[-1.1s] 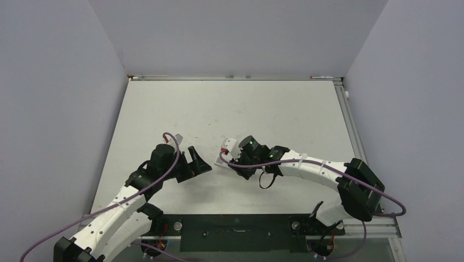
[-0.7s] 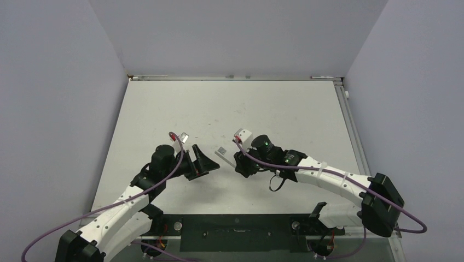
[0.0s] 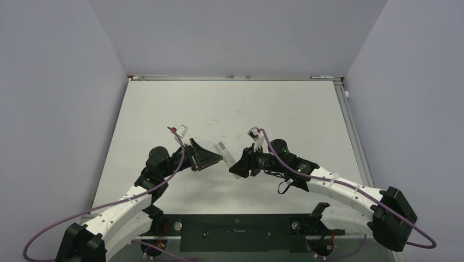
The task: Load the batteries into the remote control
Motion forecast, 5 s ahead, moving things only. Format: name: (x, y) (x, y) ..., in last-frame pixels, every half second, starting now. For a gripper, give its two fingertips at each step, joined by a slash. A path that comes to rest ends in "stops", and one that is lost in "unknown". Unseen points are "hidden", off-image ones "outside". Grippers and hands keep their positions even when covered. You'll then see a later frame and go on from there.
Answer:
robot's left gripper: (218, 160)/(222, 156) (220, 157)/(221, 156) (220, 156)/(220, 156) (221, 156)/(220, 155) (220, 155)/(220, 155) (220, 155)/(221, 154) (222, 154)/(227, 153) (219, 152)/(225, 151) (223, 152)/(229, 151) (227, 152)/(233, 151) (228, 154)/(234, 152)
robot's right gripper: (230, 169)/(236, 165) (226, 170)/(228, 167) (224, 169)/(225, 167) (222, 172)/(224, 170) (223, 172)/(224, 169) (231, 170)/(238, 164) (247, 167)/(258, 161) (257, 164)/(270, 160) (260, 164)/(274, 160) stops

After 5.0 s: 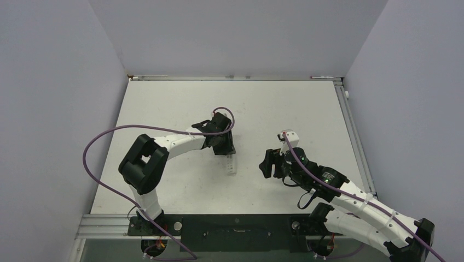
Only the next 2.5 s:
robot's left gripper: (228, 153)/(234, 152) (224, 155)/(237, 153) (222, 152)/(241, 147) (213, 143)/(233, 141) (191, 144)/(212, 146) (181, 152)/(201, 157)
robot's right gripper: (260, 165)/(274, 162) (260, 166)/(275, 162) (261, 165)/(275, 162) (262, 157)/(278, 154) (264, 150)/(280, 148) (269, 146)/(285, 144)

